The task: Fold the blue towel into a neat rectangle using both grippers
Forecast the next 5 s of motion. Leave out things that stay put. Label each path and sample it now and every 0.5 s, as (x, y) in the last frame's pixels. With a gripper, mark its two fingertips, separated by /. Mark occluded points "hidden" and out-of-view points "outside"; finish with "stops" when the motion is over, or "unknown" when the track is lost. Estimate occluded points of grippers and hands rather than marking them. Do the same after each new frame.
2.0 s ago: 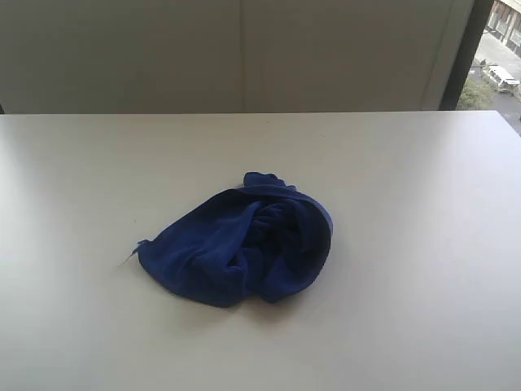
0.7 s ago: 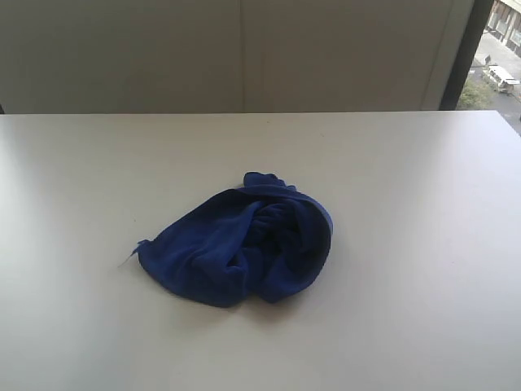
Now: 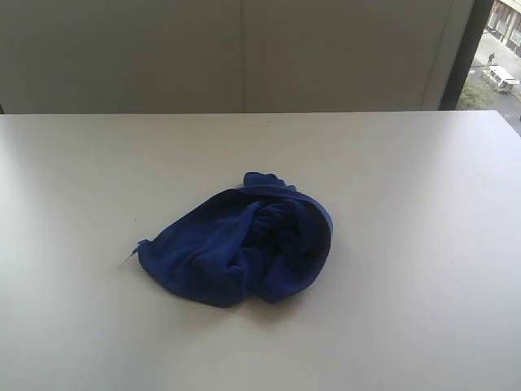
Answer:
blue towel: (243, 243) (243, 243) (243, 243) (243, 243) (243, 243) (238, 237) (233, 231) (220, 207) (175, 178) (173, 167) (170, 176)
robot's left gripper: outside (109, 237)/(111, 237) (132, 187)/(133, 187) (142, 227)/(155, 225) (152, 241)/(166, 241) (163, 252)/(176, 255) (171, 259)/(173, 260) (124, 123)/(125, 125) (90, 43)/(92, 47) (80, 39)/(82, 42) (75, 55)/(77, 59)

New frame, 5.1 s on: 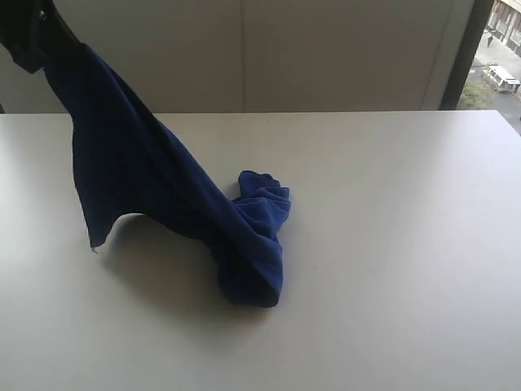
blue towel: (169, 178) (166, 176) (165, 173) (170, 167) (175, 159) (220, 151) (148, 198) (138, 215) (138, 213) (138, 213) (140, 217)
robot's left gripper: (75, 55)/(77, 59) (75, 52)/(77, 56) (76, 47)/(78, 51) (76, 47)/(78, 50) (71, 26)/(73, 30) (55, 7)/(57, 11) (4, 40)/(7, 43) outside outside stops
robot's right gripper: outside (275, 299)/(292, 285) (255, 293)/(286, 266) (260, 282)/(268, 275) (329, 193)/(330, 192) (403, 111)/(404, 110) (250, 224)/(256, 220) (302, 212)/(324, 180) (321, 274)/(335, 246) (320, 289)/(333, 265) (325, 300)/(337, 279)

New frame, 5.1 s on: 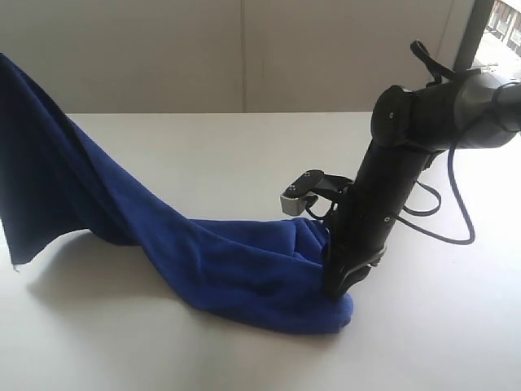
blue towel: (140, 218) (140, 218) (141, 218) (142, 216) (142, 213) (218, 195) (266, 232) (260, 291) (249, 270) (255, 228) (259, 182)
robot's left gripper: outside outside outside outside outside outside outside (10, 174)/(13, 177) (84, 150)/(87, 152) (91, 135)/(93, 138) (31, 107)/(34, 111)
robot's right gripper: (327, 302)/(334, 288) (328, 299)/(344, 273) (324, 318)/(341, 297) (331, 314)/(338, 304) (344, 278)/(344, 278) (419, 133)/(420, 132) outside (464, 112)/(465, 111) (407, 145)/(408, 145) (426, 125)/(426, 124) (505, 54)/(506, 54)

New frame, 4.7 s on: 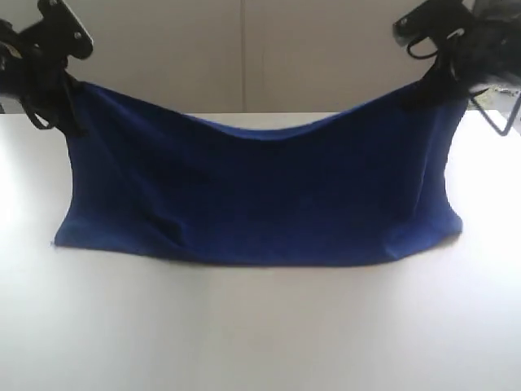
blue towel: (259, 186) (259, 179) (260, 322) (244, 279) (243, 277) (244, 265) (244, 265) (244, 265) (246, 265) (253, 265) (256, 266)
robot's left gripper: (75, 87)/(78, 90) outside outside (67, 172)/(69, 175) (96, 181)/(98, 184) (75, 155)/(99, 179) (57, 109)/(83, 132) (51, 207)/(53, 208) (53, 205)/(55, 207) (55, 201)/(57, 203) (81, 190)/(83, 190)
robot's right gripper: (451, 77)/(452, 77) outside outside (438, 160)/(439, 159) (419, 172)/(419, 172) (400, 155)/(437, 137) (431, 158)/(457, 144) (459, 253)/(459, 253) (481, 317)/(481, 317) (516, 328)/(516, 328) (460, 202)/(460, 202)

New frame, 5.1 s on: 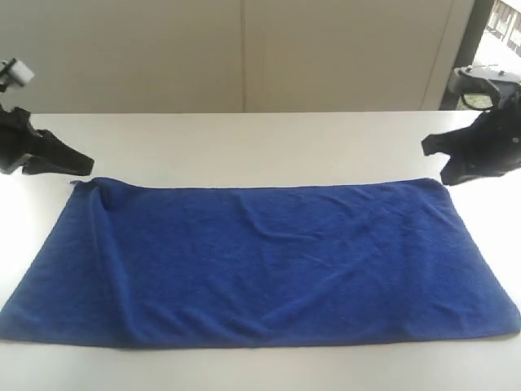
blue towel: (256, 266) (256, 266) (264, 262) (264, 262) (264, 262) (264, 262) (264, 262) (264, 262) (266, 262) (269, 262) (270, 261)
robot's left gripper: (91, 173)/(92, 173) (55, 196)/(57, 195) (51, 202)/(53, 202) (77, 189)/(78, 188) (99, 182)/(101, 182) (94, 174)/(96, 174) (114, 202)/(116, 202) (36, 171)/(38, 172) outside outside (55, 248)/(57, 248)
robot's right gripper: (443, 183)/(443, 183) (427, 236)/(427, 236) (457, 237)/(458, 237) (471, 185)/(471, 185) (469, 196)/(469, 196) (473, 199)/(473, 199) (476, 235)/(505, 231) (463, 243)/(488, 241) (452, 241)/(454, 241) (470, 243)/(470, 243) (471, 241)/(471, 241)

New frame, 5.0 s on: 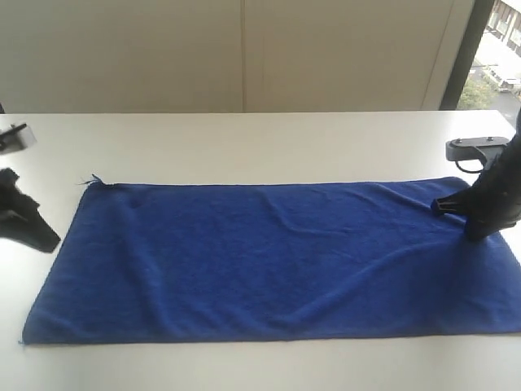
robot's left gripper: (55, 248)/(57, 248) (105, 301)/(107, 301) (75, 326)/(78, 327) (67, 337)/(69, 338) (86, 235)/(88, 235) (114, 192)/(116, 193) (104, 191)/(106, 192) (100, 134)/(102, 134) (11, 89)/(14, 89) outside outside
robot's right gripper: (471, 241)/(471, 241) (435, 180)/(435, 180) (438, 188)/(438, 188) (441, 188)/(441, 188) (457, 150)/(457, 150) (500, 263)/(501, 263) (497, 253)/(498, 253) (485, 219)/(519, 220) (476, 236)/(507, 236) (468, 236)/(491, 237) (513, 244)/(514, 244)

